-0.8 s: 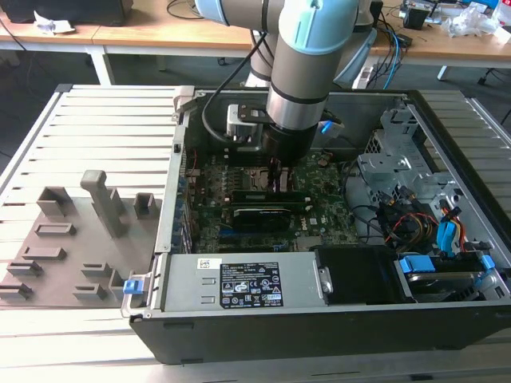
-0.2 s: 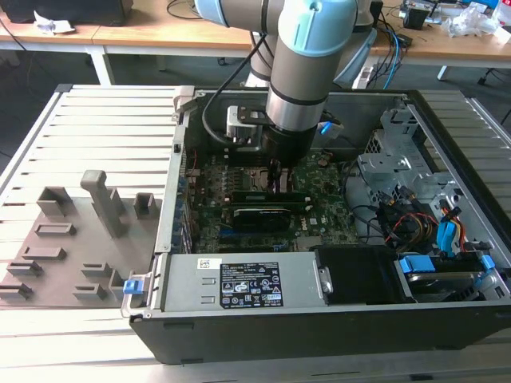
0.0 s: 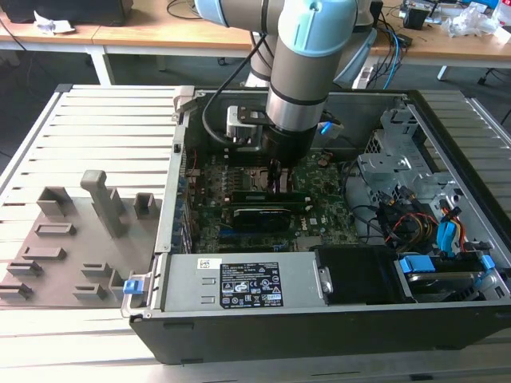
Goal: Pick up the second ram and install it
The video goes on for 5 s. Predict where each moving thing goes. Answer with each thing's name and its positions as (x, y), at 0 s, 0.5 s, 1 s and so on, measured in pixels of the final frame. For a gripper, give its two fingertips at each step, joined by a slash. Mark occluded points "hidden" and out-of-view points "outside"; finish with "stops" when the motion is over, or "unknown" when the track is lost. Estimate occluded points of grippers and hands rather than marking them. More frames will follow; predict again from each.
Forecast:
gripper: (270, 203)/(270, 204) (270, 200)/(270, 205) (272, 181)/(272, 181) (272, 180)/(272, 181) (272, 180)/(272, 181) (287, 184)/(287, 184) (295, 192)/(295, 192) (295, 196)/(295, 196) stops

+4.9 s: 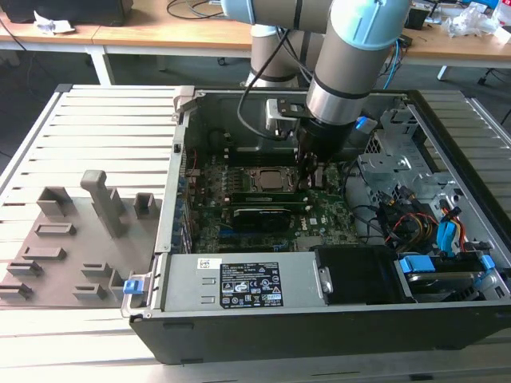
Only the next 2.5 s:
gripper: (298, 198)/(298, 198) (293, 197)/(293, 198) (275, 198)/(275, 198) (257, 199)/(257, 199) (255, 199)/(255, 199) (266, 195)/(266, 195)

